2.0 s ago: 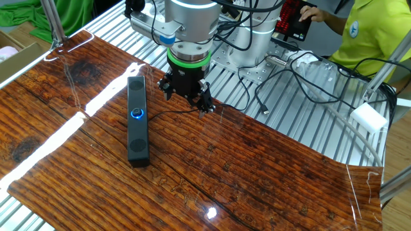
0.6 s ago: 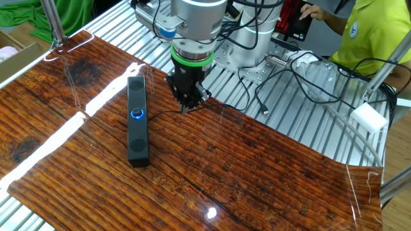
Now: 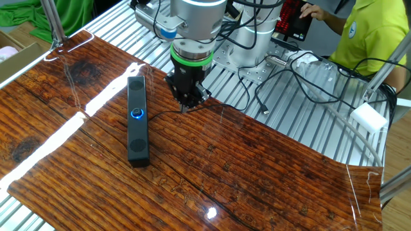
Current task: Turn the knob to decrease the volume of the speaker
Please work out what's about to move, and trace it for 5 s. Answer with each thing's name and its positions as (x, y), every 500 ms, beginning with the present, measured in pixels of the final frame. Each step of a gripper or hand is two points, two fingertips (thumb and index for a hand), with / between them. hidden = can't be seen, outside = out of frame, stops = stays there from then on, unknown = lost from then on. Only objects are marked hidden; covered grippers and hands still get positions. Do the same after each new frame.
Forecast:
hand on the right: outside (313, 43)/(308, 41) (308, 27)/(302, 25) stops
gripper: (185, 110)/(185, 110) (178, 110)/(178, 110) (167, 107)/(167, 107) (160, 105)/(160, 105) stops

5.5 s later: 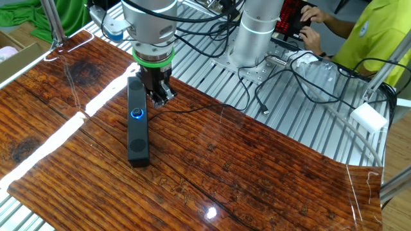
hand on the right: (310, 28)/(303, 27) (310, 28)/(303, 27) (310, 28)/(303, 27) (310, 28)/(303, 27) (310, 28)/(303, 27) (331, 27)/(325, 27) outside outside outside outside outside
gripper: (158, 106)/(158, 106) (161, 102)/(161, 102) (153, 91)/(153, 91) (142, 84)/(142, 84) (140, 87)/(140, 87) (140, 86)/(140, 86) (142, 94)/(142, 94) (141, 98)/(141, 98) (142, 101)/(142, 101) (140, 105)/(140, 105) (139, 108)/(139, 108)

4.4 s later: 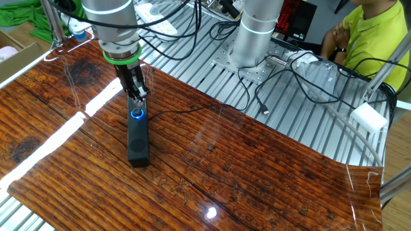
gripper: (140, 105)/(140, 105) (139, 108)/(139, 108) (137, 110)/(137, 110) (137, 111)/(137, 111) (136, 112)/(136, 112) (135, 112)/(135, 112) (135, 112)/(135, 112) (135, 112)/(135, 112) stops

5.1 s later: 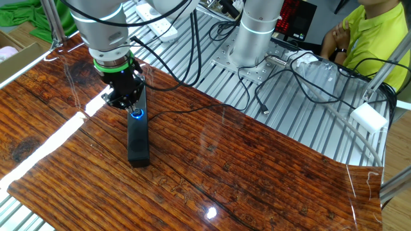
gripper: (132, 111)/(132, 111) (132, 111)/(132, 111) (132, 111)/(132, 111) (132, 112)/(132, 112) (134, 112)/(134, 112) (136, 111)/(136, 111) (137, 111)/(137, 111) (138, 111)/(138, 111) (135, 113)/(140, 109) (129, 117)/(144, 106) (132, 116)/(142, 108)

